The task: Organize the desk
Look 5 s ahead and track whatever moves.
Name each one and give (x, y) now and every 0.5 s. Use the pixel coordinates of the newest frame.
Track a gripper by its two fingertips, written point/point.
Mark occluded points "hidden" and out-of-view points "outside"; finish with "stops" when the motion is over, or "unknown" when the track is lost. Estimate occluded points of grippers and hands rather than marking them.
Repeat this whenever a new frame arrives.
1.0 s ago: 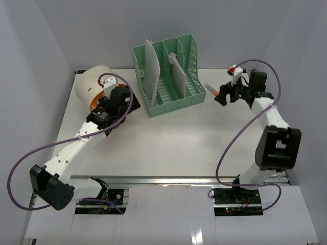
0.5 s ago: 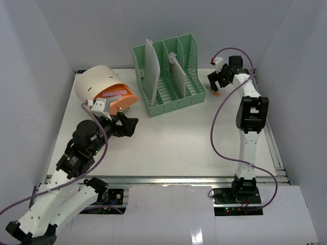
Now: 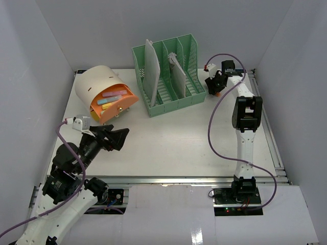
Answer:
orange-capped highlighter: (213, 90) (220, 106) (213, 115) (198, 123) (190, 125) (178, 127) hidden hidden hidden hidden hidden
robot's left gripper: (113, 124)/(128, 128) (139, 128)/(149, 128) (167, 124)/(175, 120) (183, 115)/(192, 112) (189, 113)/(192, 112) (171, 113)/(174, 113) (126, 98)/(130, 99) (105, 77)/(108, 79) (107, 81)/(117, 87) (124, 79)/(128, 81) (138, 118)/(138, 118)
robot's right gripper: (210, 93)/(215, 89) (217, 105)/(220, 104) (211, 116)/(214, 115) (196, 122)/(198, 120) (190, 124)/(192, 121) (188, 128)/(194, 114) (194, 136)/(200, 122) stops

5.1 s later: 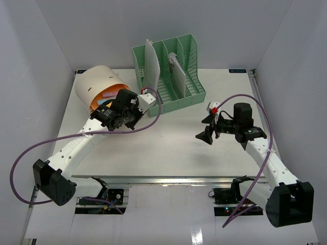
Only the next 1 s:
orange drawer: (114, 103) (108, 100) hidden
robot's left gripper: (135, 120)/(135, 120) (115, 98)/(126, 106) (115, 92)/(130, 100)

